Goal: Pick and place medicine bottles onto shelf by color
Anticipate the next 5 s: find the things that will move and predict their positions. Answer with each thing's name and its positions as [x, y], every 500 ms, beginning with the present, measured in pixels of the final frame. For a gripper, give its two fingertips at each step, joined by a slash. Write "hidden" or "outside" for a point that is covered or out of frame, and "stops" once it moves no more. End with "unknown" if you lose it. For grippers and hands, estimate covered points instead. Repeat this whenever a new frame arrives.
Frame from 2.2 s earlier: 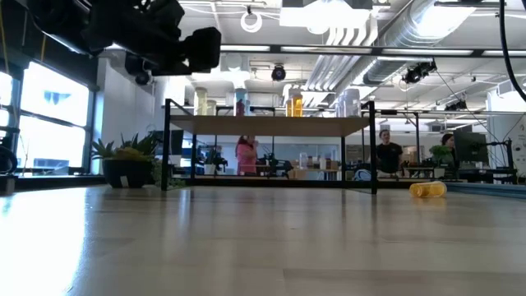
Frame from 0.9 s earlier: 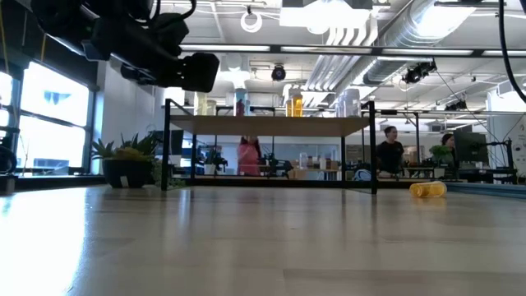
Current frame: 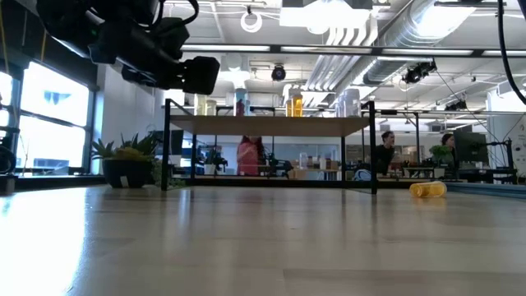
robot's left gripper: [186, 85]/[203, 89] [182, 88]/[198, 92] [183, 69]/[198, 73] [179, 53]/[189, 52] [192, 60]/[196, 53] [196, 55]/[199, 46] [200, 42]/[203, 35] [202, 33]/[205, 27] [201, 38]/[204, 31] [199, 44]/[202, 39] [199, 46]/[201, 41]
robot's right gripper: outside outside outside [319, 3]/[326, 3] [364, 33]/[374, 32] [419, 70]/[432, 70] [440, 118]/[457, 120] [437, 151]/[435, 151] [408, 154]/[403, 155] [409, 160]/[397, 155] [431, 191]/[412, 181]

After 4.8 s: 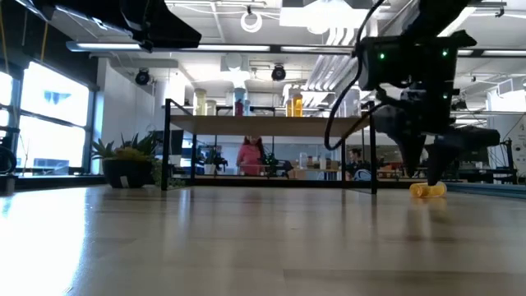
orange medicine bottle with white cap: [428, 190] [431, 190] [428, 190] [393, 173] [322, 127] [269, 84] [239, 58] [231, 40] [230, 36] [230, 30] [231, 23]
robot's left gripper: [199, 44]/[202, 39] [199, 46]/[201, 41] [198, 49]/[200, 45] [197, 51]/[199, 47] [201, 48]/[199, 45] [220, 51]/[215, 58] [218, 46]/[220, 64] [221, 28]/[224, 50] [225, 32]/[225, 56] [236, 19]/[236, 45] [239, 13]/[238, 38]
robot's right gripper: [430, 184]/[411, 176] [433, 198]/[415, 189] [425, 196]/[418, 192] [390, 186]/[387, 185] [305, 119]/[309, 124] [253, 74]/[258, 82] [238, 57]/[242, 64] [231, 33]/[234, 41] [231, 31]/[233, 39] [227, 26]/[230, 35] [226, 19]/[229, 29]

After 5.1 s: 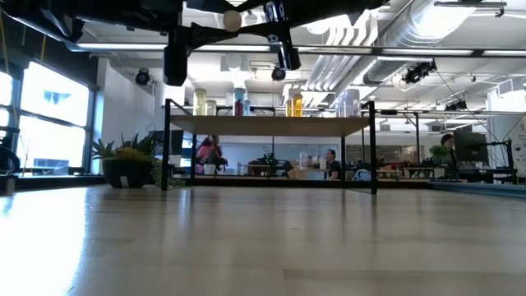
orange medicine bottle with white cap: [232, 21] [233, 18] [229, 27] [226, 35] [228, 43] [232, 40] [232, 40] [233, 39] [242, 26] [270, 14] [303, 35]
robot's left gripper: [239, 14]/[239, 35] [239, 17]/[239, 29] [237, 19]/[238, 30] [231, 29]/[234, 35] [232, 39]/[236, 39] [235, 39]/[240, 38] [236, 37]/[240, 36] [236, 37]/[241, 36] [230, 37]/[240, 36] [215, 32]/[226, 33] [230, 35]/[233, 26]
robot's right gripper: [226, 18]/[229, 28] [227, 17]/[229, 28] [232, 5]/[236, 31] outside/[248, 8] [230, 19]/[232, 23] [226, 23]/[229, 26] [227, 24]/[229, 28] [227, 25]/[229, 28] [234, 20]/[237, 22] outside [298, 20]/[302, 24]

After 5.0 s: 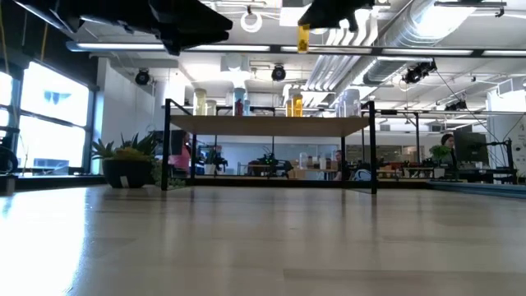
orange medicine bottle with white cap: [303, 35] [301, 57] [299, 78] [298, 99] [298, 99] [297, 86] [298, 91] [299, 100] stops
robot's left gripper: [230, 35]/[233, 26] [230, 44]/[233, 34] [232, 47]/[234, 37] stops
robot's right gripper: [298, 20]/[302, 24] [298, 58]/[302, 62] [294, 76]/[299, 79] [291, 85]/[296, 87] [290, 87]/[295, 90] [288, 75]/[293, 77] [291, 82]/[298, 84] [291, 87]/[298, 88] [292, 91]/[299, 92] [291, 90]/[303, 93] [290, 84]/[304, 87]

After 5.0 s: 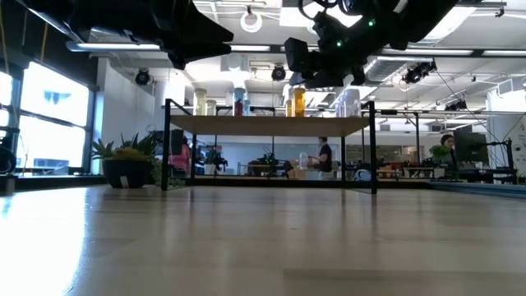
robot's left gripper: [231, 50]/[234, 40] [211, 56]/[216, 49] [186, 28]/[193, 22] [169, 60]/[179, 59] [176, 80]/[186, 79] [180, 89]/[190, 91] [181, 97]/[191, 100] [184, 97]/[194, 99] [186, 97]/[196, 98] [184, 73]/[193, 72] [192, 45]/[192, 32]
robot's right gripper: [290, 84]/[304, 87] [294, 55]/[307, 59] [304, 46]/[316, 51] [304, 45]/[316, 50] [304, 46]/[316, 51] [303, 46]/[316, 51] [303, 46]/[316, 51] [303, 46]/[316, 51] [301, 45]/[313, 51] [309, 23]/[319, 32] [330, 11]/[334, 21]

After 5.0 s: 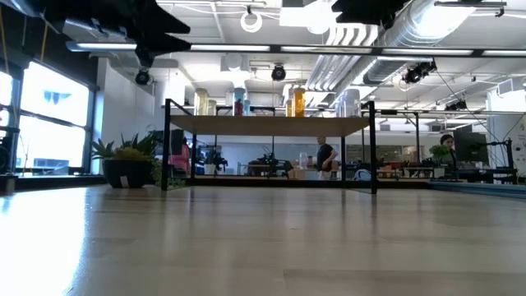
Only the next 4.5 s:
robot's left gripper: [192, 45]/[192, 32] [179, 65]/[176, 50] [163, 75]/[157, 61] [158, 84]/[152, 72] [159, 86]/[157, 80] stops
robot's right gripper: [330, 11]/[334, 21] [348, 47]/[349, 55] [368, 81]/[369, 89] [387, 88]/[385, 98] [389, 84]/[389, 90] stops

